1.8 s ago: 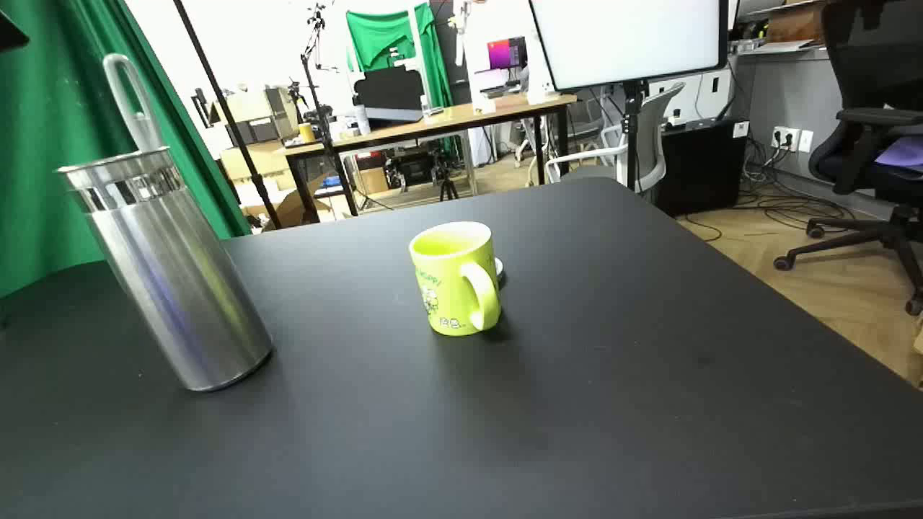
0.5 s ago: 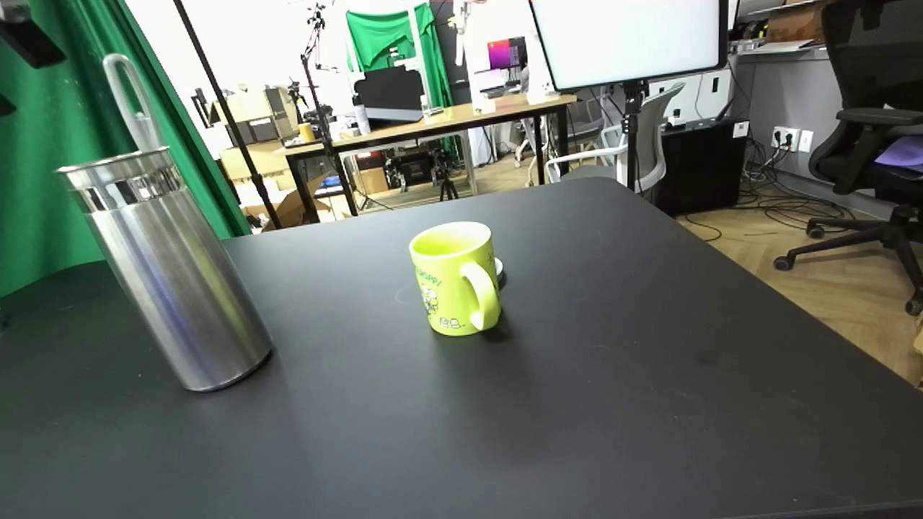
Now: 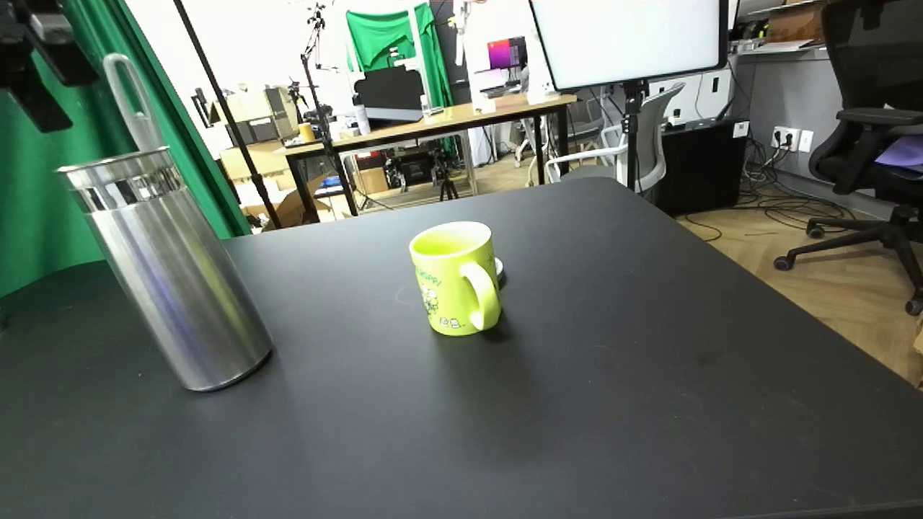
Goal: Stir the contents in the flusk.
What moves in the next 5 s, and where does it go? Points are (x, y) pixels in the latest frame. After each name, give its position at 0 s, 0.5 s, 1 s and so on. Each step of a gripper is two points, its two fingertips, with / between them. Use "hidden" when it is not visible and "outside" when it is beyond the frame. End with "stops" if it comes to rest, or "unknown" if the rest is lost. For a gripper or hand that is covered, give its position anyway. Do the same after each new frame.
white long-handled stirrer: (169, 208) (169, 208) (169, 208) (169, 208) (165, 208) (159, 192) (150, 170) (139, 147) (136, 145) (137, 153) (138, 160)
black robot gripper: (56, 128)/(82, 82) (105, 133)/(115, 104) (117, 112)/(127, 92) (121, 114)/(128, 99) (138, 109)/(136, 97) (138, 92)/(129, 83) (122, 61)/(109, 55) (101, 24)/(87, 20) (93, 22)/(76, 19) (92, 38)/(72, 34) (91, 54)/(67, 50)

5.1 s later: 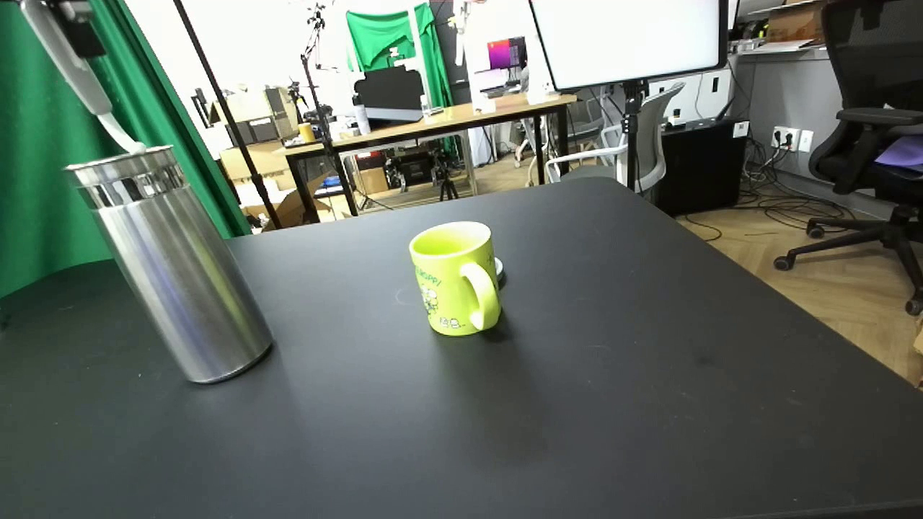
stainless steel flask: (176, 265) (186, 260) (192, 257) (189, 258) (192, 256) (203, 248) (213, 239) (218, 235) stops
white long-handled stirrer: (138, 161) (141, 161) (142, 175) (142, 208) (148, 203) (164, 198) (179, 192) (187, 184) (187, 175) (182, 148) (176, 113)
black robot gripper: (91, 56)/(66, 52) (87, 60)/(61, 57) (87, 79)/(61, 77) (96, 119)/(73, 116) (105, 113)/(84, 112) (124, 110)/(105, 109) (144, 107)/(126, 107) (155, 100)/(137, 101) (155, 89)/(138, 90) (149, 58)/(131, 59) (132, 15)/(115, 17)

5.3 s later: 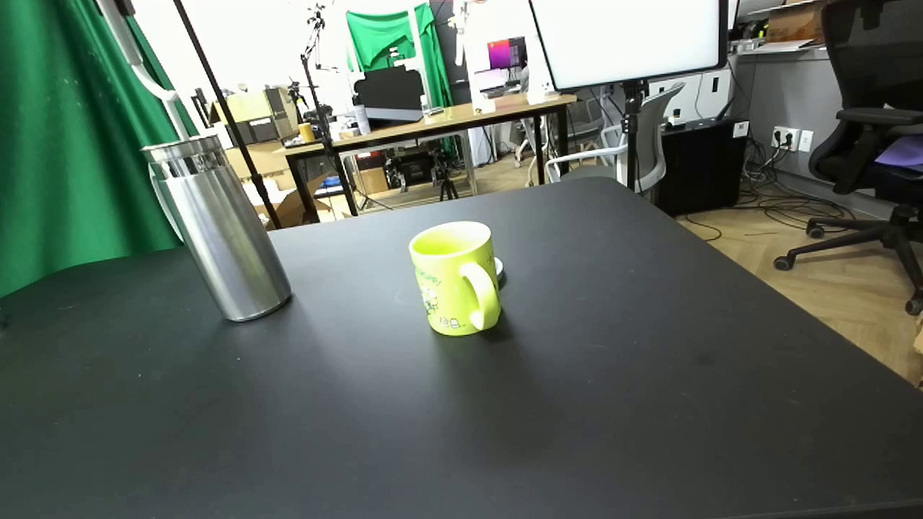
white long-handled stirrer: (176, 117) (181, 179) (178, 155) (175, 125) (159, 101) (172, 143) (178, 185) (175, 174) (162, 129) (156, 129) (162, 169)
black robot gripper: (128, 16)/(111, 19) (140, 93)/(123, 94) (134, 64)/(117, 65) (126, 27)/(109, 28) (117, 3)/(99, 3) (130, 55)/(113, 56) (140, 102)/(122, 104) (137, 91)/(120, 93) (118, 39)/(100, 41) (108, 40)/(91, 42) (114, 87)/(97, 89)

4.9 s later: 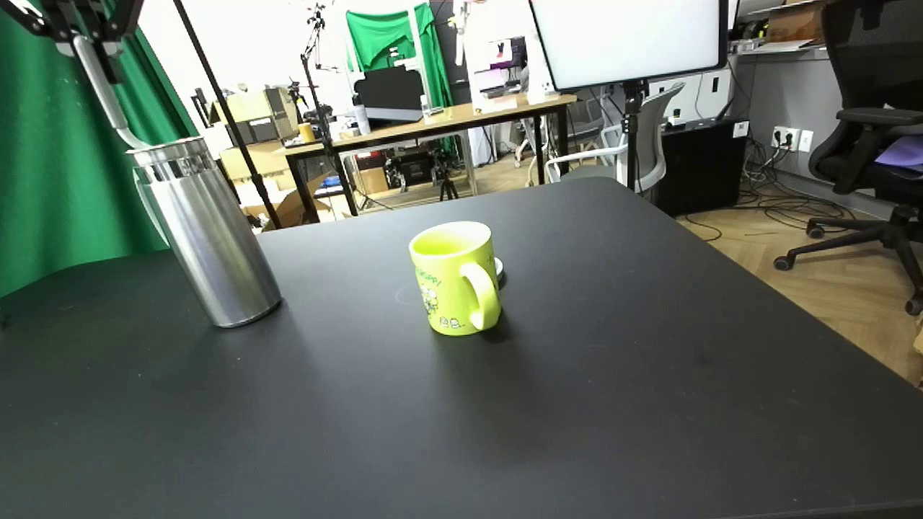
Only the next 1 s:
white long-handled stirrer: (162, 164) (163, 200) (157, 198)
black robot gripper: (113, 82)/(95, 84) (127, 119)/(105, 120) (153, 105)/(78, 110)

